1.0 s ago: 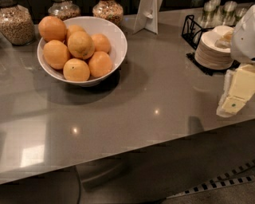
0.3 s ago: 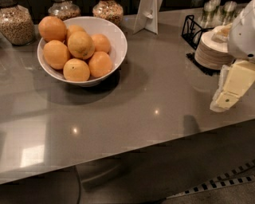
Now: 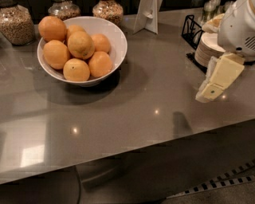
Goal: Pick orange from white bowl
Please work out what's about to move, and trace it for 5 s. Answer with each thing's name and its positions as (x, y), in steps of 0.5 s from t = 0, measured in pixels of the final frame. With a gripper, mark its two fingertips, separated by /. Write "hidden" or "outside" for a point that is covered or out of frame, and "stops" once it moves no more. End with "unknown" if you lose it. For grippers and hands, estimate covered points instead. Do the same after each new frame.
robot gripper with cream fingers: (202, 99)/(204, 28) (170, 82)/(177, 12) (138, 67)/(145, 0) (136, 66)/(142, 0) (126, 59)/(130, 0) (113, 49)/(113, 0) (107, 44)/(102, 0) (100, 41)/(93, 3) (95, 43)/(87, 12) (90, 48)/(81, 19) (87, 52)/(77, 23)

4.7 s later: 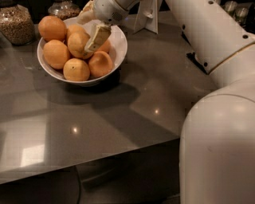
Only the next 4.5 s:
yellowish orange: (81, 45) (81, 45) (81, 45) (81, 45) (81, 45) (81, 45) (80, 45) (81, 42) (82, 35) (84, 24)
robot gripper with cream fingers: (88, 50)/(79, 21) (87, 52)/(77, 24) (86, 54)/(75, 27) (86, 55)/(75, 29) (86, 57)/(74, 31) (84, 58)/(72, 33) (84, 59)/(71, 33) (85, 56)/(72, 30) (86, 49)/(74, 22) (87, 40)/(75, 10)

